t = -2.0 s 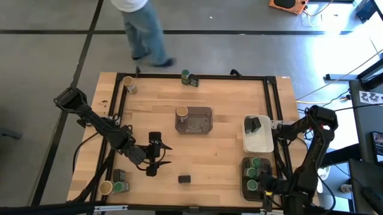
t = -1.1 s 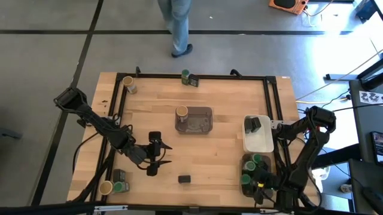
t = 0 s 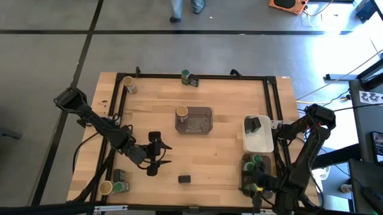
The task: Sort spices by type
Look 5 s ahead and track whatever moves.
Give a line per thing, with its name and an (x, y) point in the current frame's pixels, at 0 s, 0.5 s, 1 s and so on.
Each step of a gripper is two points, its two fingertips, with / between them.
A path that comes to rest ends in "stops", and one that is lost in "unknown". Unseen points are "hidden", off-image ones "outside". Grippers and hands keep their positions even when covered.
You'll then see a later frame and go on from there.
black spice tin: (184, 179) (184, 179) (184, 179) (184, 179) (184, 179) (188, 171) (193, 167) (196, 166) (197, 163) (210, 147) (237, 131)
robot's left gripper: (172, 149)/(172, 161) (177, 159)/(175, 171) (183, 173)/(181, 186) (184, 175)/(182, 187) (186, 173)/(184, 183) (188, 171)/(187, 176) (194, 164)/(193, 169) (195, 164)/(194, 169) (191, 160)/(190, 170) (177, 156)/(177, 166) (177, 154)/(177, 164)
robot's right gripper: (238, 188)/(240, 174) (220, 176)/(223, 161) (216, 170)/(220, 156) (214, 168)/(219, 154) (214, 168)/(219, 155) (213, 170)/(217, 156) (199, 172)/(201, 158) (194, 169)/(195, 163) (194, 168)/(195, 163) (212, 150)/(214, 145) (238, 135)/(242, 131)

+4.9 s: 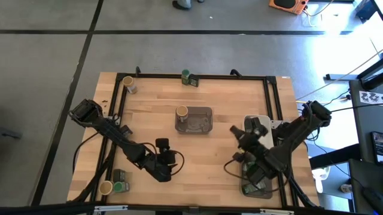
black spice tin: (235, 131) (247, 130) (257, 133) (260, 134) (262, 137) stops
robot's left gripper: (176, 154)/(177, 163) (177, 154)/(178, 164) (177, 154)/(178, 164) (177, 154)/(178, 164) (177, 154)/(178, 164) (177, 154)/(178, 164) (180, 153)/(181, 163) (184, 162)/(182, 172) (187, 151)/(187, 165) (152, 127)/(157, 140) (130, 117)/(137, 128)
robot's right gripper: (236, 135)/(239, 131) (247, 135)/(251, 132) (256, 137)/(260, 135) (259, 136)/(263, 134) (259, 137)/(265, 134) (257, 139)/(267, 135) (234, 150)/(241, 141) (218, 156)/(223, 146) stops

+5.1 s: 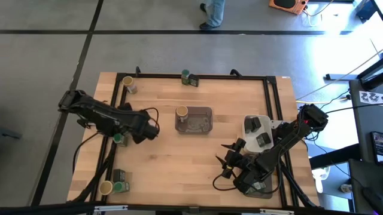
black spice tin: hidden (126, 131) (126, 131) (126, 131) (127, 133) (136, 134) hidden hidden hidden hidden (186, 161)
robot's left gripper: (128, 116)/(135, 128) (124, 120)/(130, 131) (123, 123)/(129, 133) (124, 127)/(129, 135) (129, 130)/(131, 134) (139, 131)/(141, 135) (163, 145)/(163, 151) (180, 158)/(179, 164) (179, 156)/(177, 161) (185, 155)/(182, 166) (174, 158)/(172, 168)
robot's right gripper: (216, 156)/(221, 145) (216, 156)/(221, 145) (216, 156)/(221, 146) (216, 156)/(221, 145) (216, 156)/(221, 145) (216, 155)/(221, 145) (216, 155)/(221, 145) (216, 155)/(221, 145) (216, 156)/(221, 145) (216, 156)/(221, 145) (210, 162)/(215, 151)

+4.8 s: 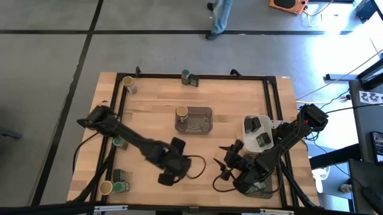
black spice tin: (186, 161) (186, 161) (186, 161) (186, 160) (194, 156) (214, 146) (237, 138) (249, 136) (250, 137) stops
robot's left gripper: (180, 158)/(177, 168) (172, 164)/(171, 172) (173, 160)/(173, 168) (174, 159)/(174, 167) stops
robot's right gripper: (214, 158)/(219, 147) (198, 168)/(201, 156) (186, 166)/(188, 155) (185, 165)/(186, 158) (189, 159)/(191, 154) (214, 150)/(216, 144) (235, 141)/(239, 137) (252, 139)/(257, 136) (247, 137)/(251, 134) (251, 137)/(256, 135) (246, 138)/(250, 136)

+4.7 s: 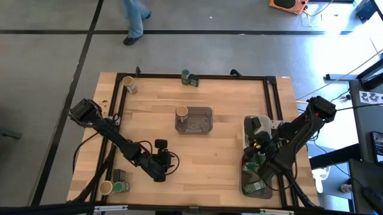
black spice tin: (193, 80) (193, 80) (193, 80) (193, 80) (193, 80) (193, 80) (193, 80) (197, 81) (202, 84) (208, 86) (228, 103)
robot's left gripper: (175, 157)/(174, 165) (175, 157)/(174, 165) (175, 157)/(175, 165) (179, 149)/(180, 160) (179, 150)/(179, 161) (180, 149)/(180, 160) (181, 143)/(182, 153) (182, 137)/(183, 147) (182, 136)/(183, 147) (181, 139)/(182, 150) (181, 143)/(182, 154)
robot's right gripper: (248, 138)/(252, 135) (245, 139)/(250, 136) (243, 143)/(252, 135) (223, 142)/(230, 130) (205, 114)/(210, 103) (200, 87)/(206, 78) (195, 78)/(200, 70) (194, 81)/(199, 73) (194, 80)/(196, 77) (202, 82)/(203, 78) (228, 106)/(231, 102)

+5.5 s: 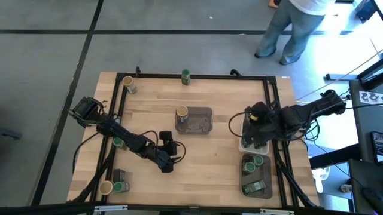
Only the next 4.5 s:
robot's left gripper: (180, 146)/(180, 157) (180, 146)/(180, 157) (180, 146)/(180, 157) (180, 146)/(180, 157) (180, 146)/(180, 157) (180, 146)/(181, 157) (180, 146)/(181, 157) (186, 149)/(185, 160) (162, 140)/(162, 152) (133, 132)/(135, 143)
robot's right gripper: (249, 117)/(253, 113) (258, 122)/(263, 119) (264, 122)/(269, 120) (259, 121)/(264, 119) (257, 121)/(261, 119) (254, 122)/(262, 119) (228, 126)/(234, 120) (214, 135)/(219, 127) stops

